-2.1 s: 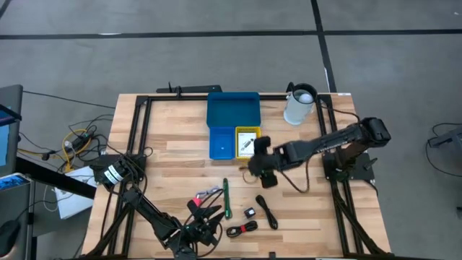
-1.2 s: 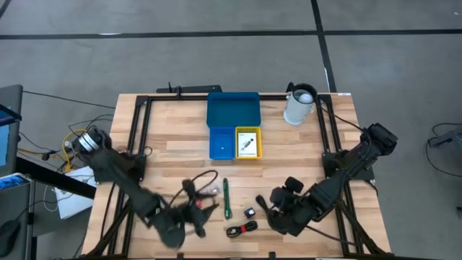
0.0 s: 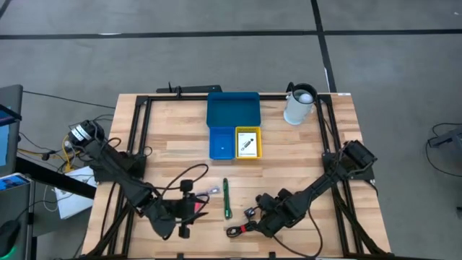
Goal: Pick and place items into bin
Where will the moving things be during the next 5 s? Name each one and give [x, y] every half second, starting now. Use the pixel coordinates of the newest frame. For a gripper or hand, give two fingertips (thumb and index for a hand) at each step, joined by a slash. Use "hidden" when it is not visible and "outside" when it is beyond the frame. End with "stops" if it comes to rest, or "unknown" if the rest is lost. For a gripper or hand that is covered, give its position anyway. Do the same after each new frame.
black bundled cable: [266, 210] [259, 183] [254, 129] hidden hidden [226, 116] stops
robot's left gripper: [209, 203]/[209, 211] [209, 202]/[209, 210] [205, 193]/[205, 201] [203, 176]/[204, 183] [205, 172]/[206, 179] [206, 179]/[206, 187] [206, 189]/[205, 197] [202, 187]/[202, 194] [204, 182]/[206, 189] [207, 191]/[208, 197] [209, 186]/[209, 193]
robot's right gripper: [266, 215]/[272, 207] [269, 188]/[270, 187] [259, 131]/[260, 129] [244, 106]/[245, 105] [233, 106]/[236, 101] [236, 113]/[240, 104] [246, 147]/[247, 137] [265, 172]/[265, 163] [271, 180]/[271, 171] [272, 184]/[273, 175] [272, 185]/[273, 175]

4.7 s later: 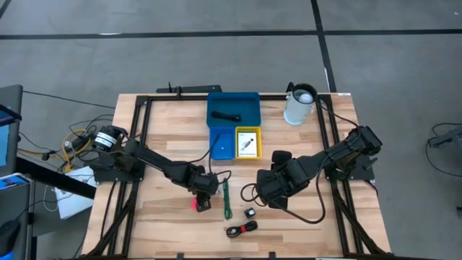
robot's left gripper: [208, 191]/[209, 197] [207, 183]/[207, 189] [207, 184]/[206, 188] [209, 185]/[209, 185] [214, 175]/[214, 175] [214, 129]/[214, 129] [215, 96]/[215, 97] [220, 96]/[220, 96] [225, 92]/[224, 93] [228, 87]/[228, 92] [227, 91]/[227, 96]
robot's right gripper: [272, 185]/[273, 175] [272, 185]/[272, 175] [270, 185]/[270, 176] [271, 185]/[272, 176] [278, 185]/[279, 176] [284, 188]/[285, 179] [285, 191]/[287, 181] [283, 187]/[285, 178] stops

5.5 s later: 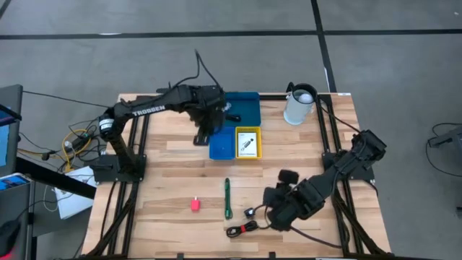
black cable with red strap: [242, 229] [242, 229] [242, 229] [241, 229] [241, 231] [238, 231] [240, 210] [235, 146] [238, 110] hidden hidden
black charger cube: [250, 213] hidden hidden hidden hidden hidden hidden [257, 207] stops
robot's left gripper: [214, 130]/[213, 135] [216, 149]/[214, 154] [209, 144]/[209, 151] [208, 146]/[208, 153] [208, 146]/[208, 153] [208, 146]/[208, 153] [207, 146]/[207, 153] [206, 149]/[207, 155] stops
robot's right gripper: [273, 204]/[275, 194] [257, 215]/[256, 205] [249, 224]/[247, 215] [245, 229]/[242, 221] [246, 232]/[243, 224] [242, 238]/[240, 233] [244, 213]/[243, 211] [238, 150]/[238, 148] [237, 113]/[238, 112] [238, 107]/[239, 104] [238, 110]/[240, 103]

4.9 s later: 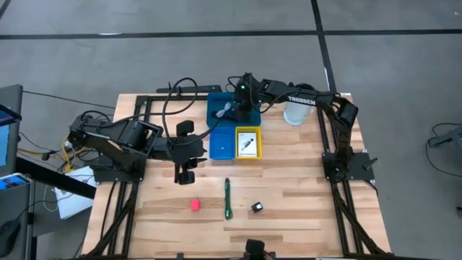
robot's left gripper: [207, 151]/[207, 158] [202, 150]/[200, 157] [209, 158]/[206, 162] [216, 163]/[213, 167] [223, 178]/[221, 181] [227, 188]/[222, 191] [230, 193]/[223, 196] [231, 195]/[224, 197] [232, 194]/[225, 196] [232, 197]/[225, 198] [226, 198]/[225, 198]
robot's right gripper: [238, 108]/[240, 102] [247, 126]/[248, 117] [273, 160]/[273, 149] [281, 178]/[281, 166] [291, 184]/[294, 172] [296, 191]/[299, 180] [295, 193]/[298, 181] stops

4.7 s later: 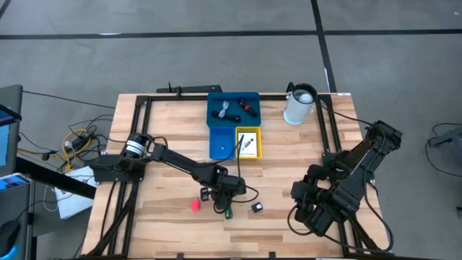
green bundled cable: [227, 199] [227, 199] [223, 195] [219, 186] hidden [231, 92] [233, 97] [235, 103] [236, 105] stops
human hand: outside outside outside outside outside [211, 257]/[194, 255] [212, 253]/[198, 251] [214, 248]/[204, 245] outside outside outside
robot's left gripper: [230, 197]/[224, 198] [225, 198]/[225, 198] [221, 194]/[221, 194] [219, 179]/[219, 179] [221, 141]/[221, 141] [222, 99]/[222, 99] [226, 93]/[226, 94] [229, 92]/[228, 95] [220, 97]/[220, 99] [221, 105]/[221, 107] [226, 121]/[226, 123]
robot's right gripper: [294, 195]/[297, 183] [294, 195]/[297, 183] [294, 194]/[297, 183] [295, 191]/[298, 180] [293, 192]/[297, 181] [285, 187]/[291, 177] [277, 181]/[284, 172] [276, 182]/[283, 173] [275, 184]/[281, 175] [267, 190]/[271, 179] [262, 202]/[265, 190]

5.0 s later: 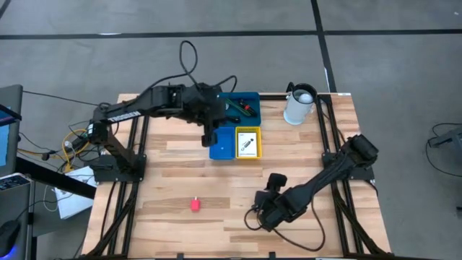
robot's left gripper: [226, 121]/[226, 123] [230, 121]/[230, 122] [227, 126]/[227, 128] [225, 130]/[226, 132] [225, 132]/[225, 134] [223, 133]/[224, 135] [222, 137]/[222, 139] stops
robot's right gripper: [262, 202]/[265, 190] [260, 208]/[259, 194] [264, 210]/[261, 197] [262, 211]/[259, 198] [263, 212]/[259, 200] [260, 214]/[255, 202] stops

